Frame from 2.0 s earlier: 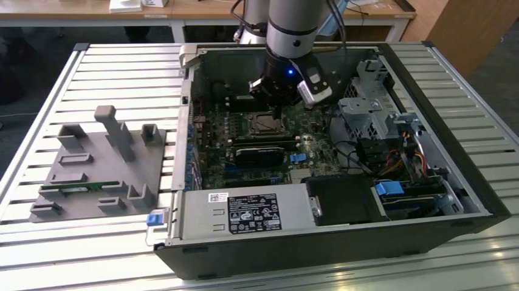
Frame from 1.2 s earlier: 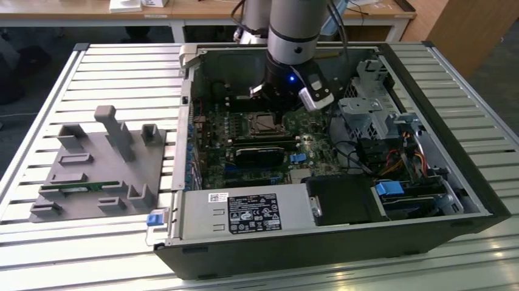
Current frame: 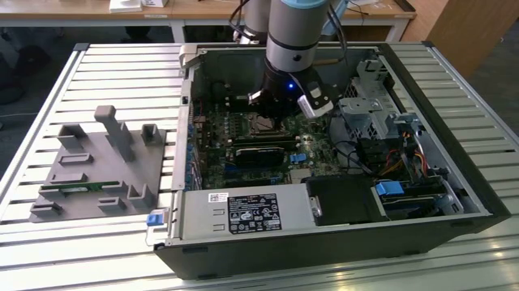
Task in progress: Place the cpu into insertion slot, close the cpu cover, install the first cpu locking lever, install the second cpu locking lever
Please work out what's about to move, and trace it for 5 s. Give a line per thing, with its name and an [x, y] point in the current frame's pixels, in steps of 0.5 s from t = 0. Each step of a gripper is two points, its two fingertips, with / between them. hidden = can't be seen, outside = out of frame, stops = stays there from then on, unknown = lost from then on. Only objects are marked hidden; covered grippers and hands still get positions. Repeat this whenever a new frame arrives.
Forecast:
metal cpu locking lever: [275, 127] [273, 127] [271, 128] [270, 129] [269, 129] [268, 130] stops
gripper: [275, 132]/[275, 132] [269, 133]/[268, 133] [265, 134]/[264, 134] [264, 134]/[264, 134] [262, 134]/[262, 134] [260, 136]/[260, 136] [258, 137]/[257, 137] [257, 139]/[257, 139] stops

